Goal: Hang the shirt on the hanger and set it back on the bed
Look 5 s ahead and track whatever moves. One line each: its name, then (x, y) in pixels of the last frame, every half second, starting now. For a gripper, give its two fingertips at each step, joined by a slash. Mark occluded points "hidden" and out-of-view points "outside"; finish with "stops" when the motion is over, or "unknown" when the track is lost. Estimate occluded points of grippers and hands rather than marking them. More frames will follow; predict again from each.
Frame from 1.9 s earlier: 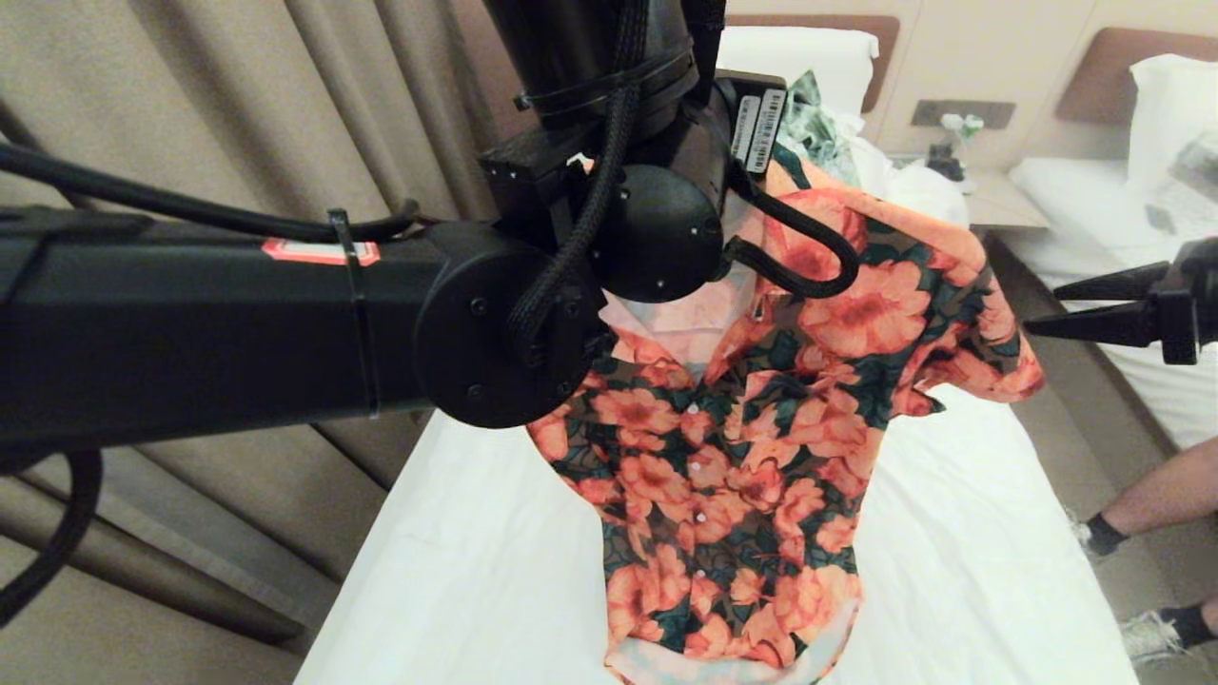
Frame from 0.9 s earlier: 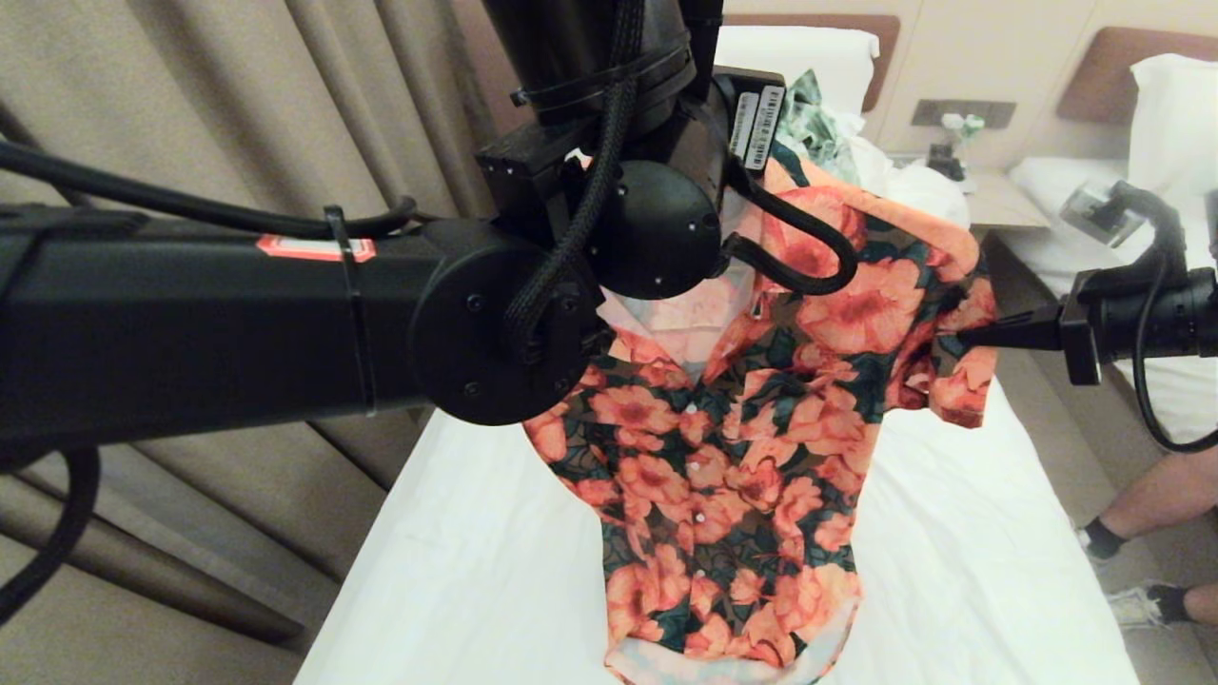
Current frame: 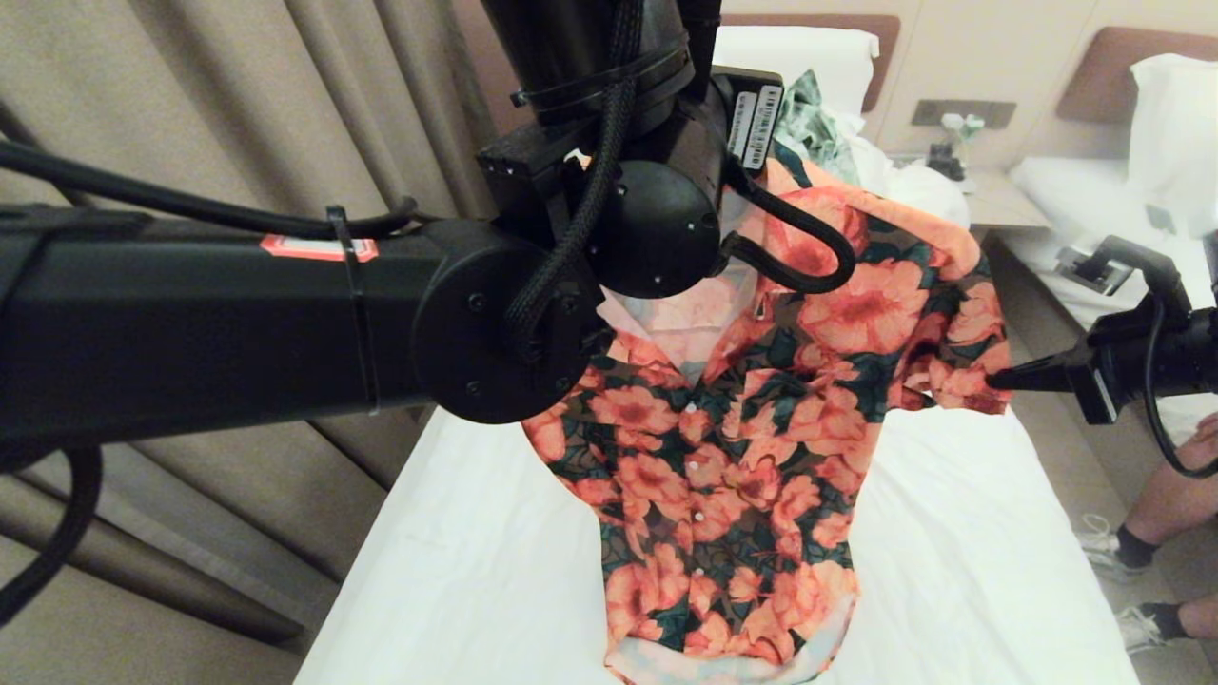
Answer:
orange floral shirt: (735, 413) (735, 413) (735, 413) (736, 411) (743, 409) (745, 405) (749, 405) (745, 407) (726, 404) (716, 392) (696, 375)
thin cream hanger: (708, 268) (708, 268) (708, 268) (708, 266) (708, 264) (707, 262) (709, 265) (709, 268) (700, 262) (687, 248) (668, 232)
robot's left gripper: (686, 74)/(690, 75) (687, 76)/(692, 77) (688, 71)/(693, 72) (687, 70)/(692, 71) (685, 68)/(690, 69) (687, 66)/(692, 67) (684, 63)/(689, 64) (686, 85)/(690, 85) (676, 73)/(681, 74) (661, 61)/(665, 61) (631, 42)/(636, 43)
robot's right gripper: (977, 373)/(979, 371) (958, 355)/(978, 320) (876, 358)/(897, 313) (900, 336)/(900, 335) (937, 351)/(938, 349) (953, 347)/(954, 346) (957, 365)/(976, 331) (1056, 350)/(1084, 294) (1123, 345)/(1132, 303) (1127, 321)/(1127, 320) (1122, 357)/(1122, 356)

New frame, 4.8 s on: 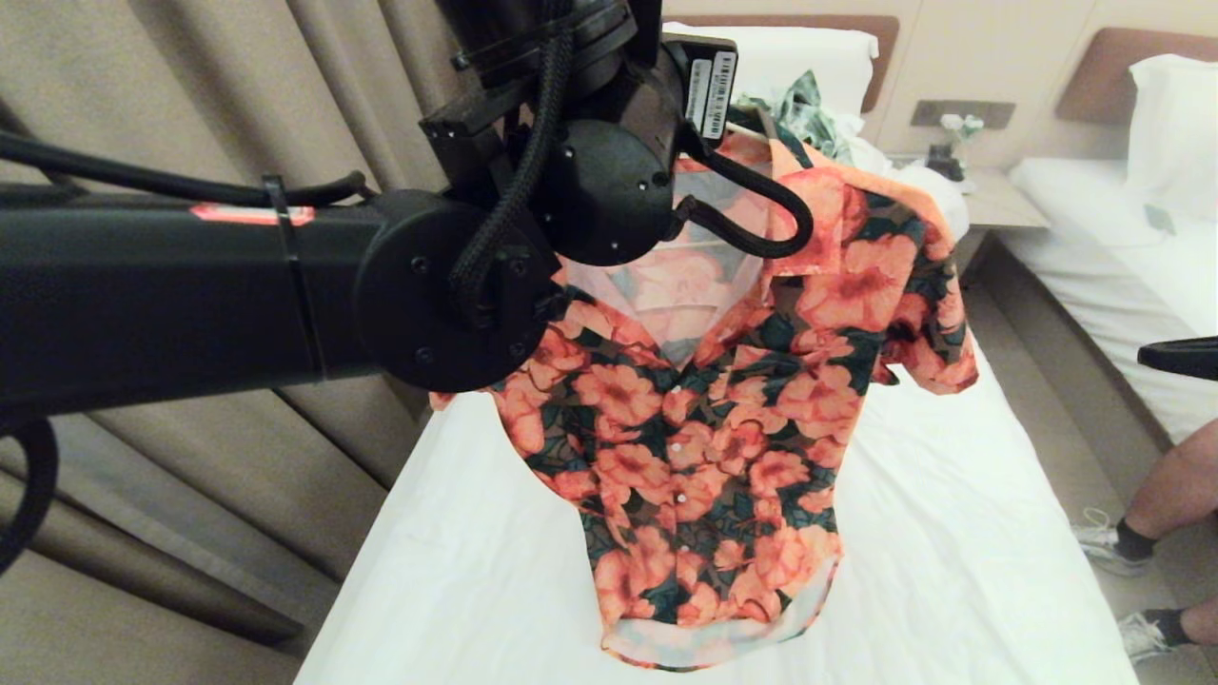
robot's left gripper: (644, 48)/(649, 49) (625, 43)/(630, 43) (623, 37)/(628, 37) (625, 35)/(629, 35) (625, 36)/(630, 37) (625, 37)/(629, 38) (625, 28)/(630, 29) (626, 30)/(632, 31) (630, 34)/(635, 35) (630, 42)/(635, 42) (631, 101)/(636, 102)
robot's right gripper: (1127, 345)/(1127, 344) (1115, 367)/(1115, 366) (1112, 371)/(1112, 369) (1097, 356)/(1096, 355) (1026, 297)/(1026, 296) (931, 249)/(932, 249) (839, 243)/(863, 220) (759, 235)/(803, 200) (726, 226)/(766, 201) (754, 220)/(755, 219) (871, 230)/(872, 230)

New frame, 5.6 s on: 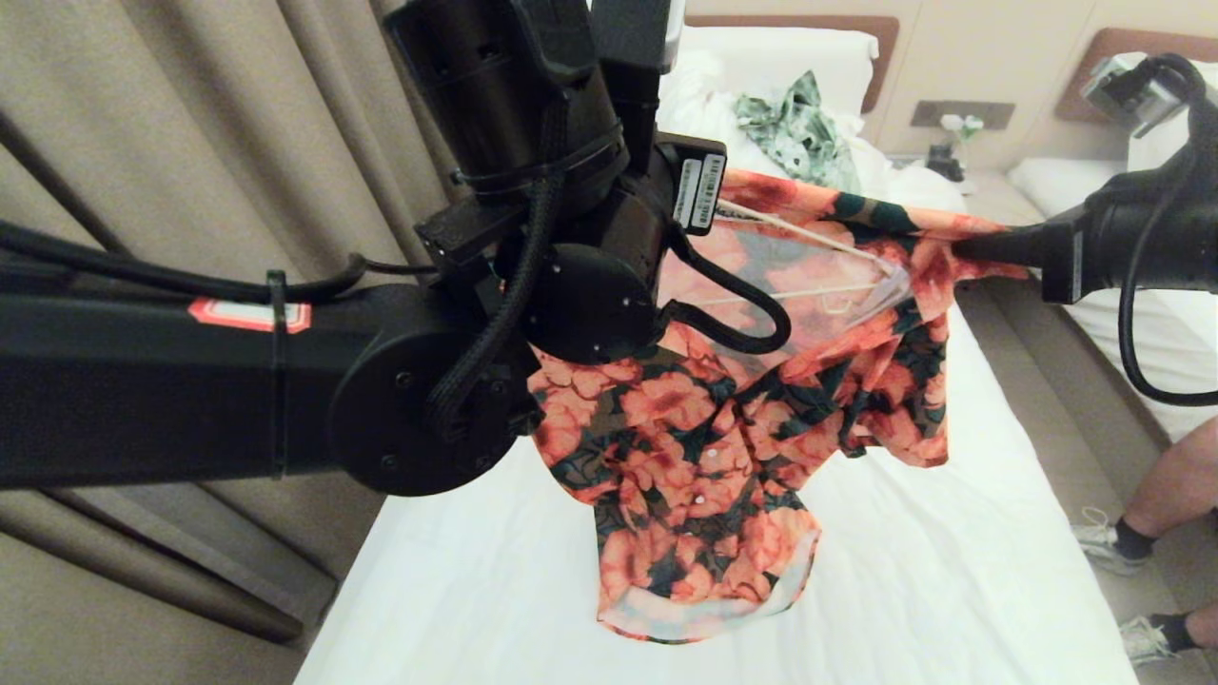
orange floral shirt: (723, 386) (718, 377) (709, 377) (680, 423) (647, 476) (658, 497) (650, 541) (645, 552) stops
thin cream hanger: (668, 268) (666, 275) (661, 281) (658, 281) (655, 280) (680, 310) (718, 350) (675, 441) (647, 502) (640, 538) (638, 556)
robot's left gripper: (637, 131)/(642, 132) (635, 146)/(639, 147) (633, 153)/(637, 154) (625, 150)/(630, 151) (628, 155)/(632, 155) (644, 198)/(648, 199) (657, 272)/(660, 271) (632, 358)/(635, 358) (629, 455)/(632, 456) (646, 484)/(648, 485) (621, 491)/(661, 504)
robot's right gripper: (947, 237)/(948, 237) (968, 236)/(969, 235) (975, 234)/(978, 233) (947, 258)/(991, 239) (943, 286)/(991, 266) (980, 289)/(981, 288) (976, 314)/(977, 314) (975, 292)/(976, 292) (993, 255)/(994, 255) stops

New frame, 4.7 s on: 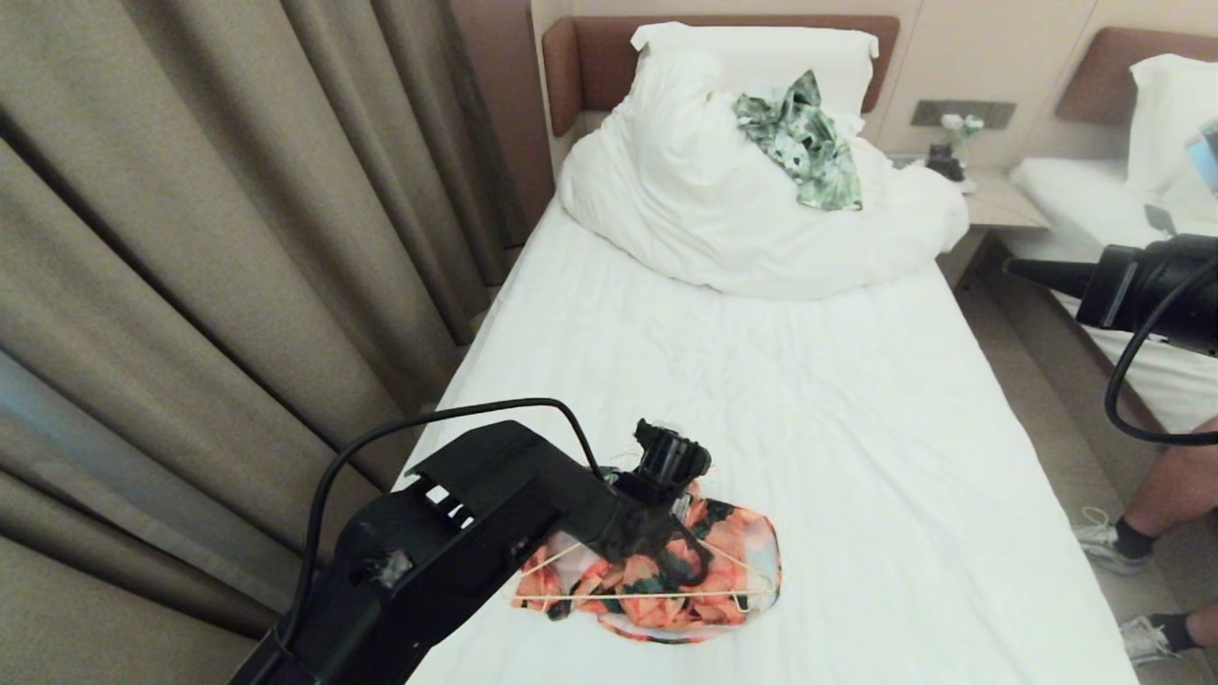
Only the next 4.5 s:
robot's left gripper: (637, 485)/(660, 493) (614, 489)/(650, 501) (613, 442)/(614, 443) (471, 364)/(473, 364) (55, 299)/(58, 298) outside outside outside outside outside
robot's right gripper: (991, 259)/(992, 259) (990, 259)/(991, 259) (1003, 294)/(1004, 294) (1094, 293)/(1095, 293) outside outside outside outside outside outside

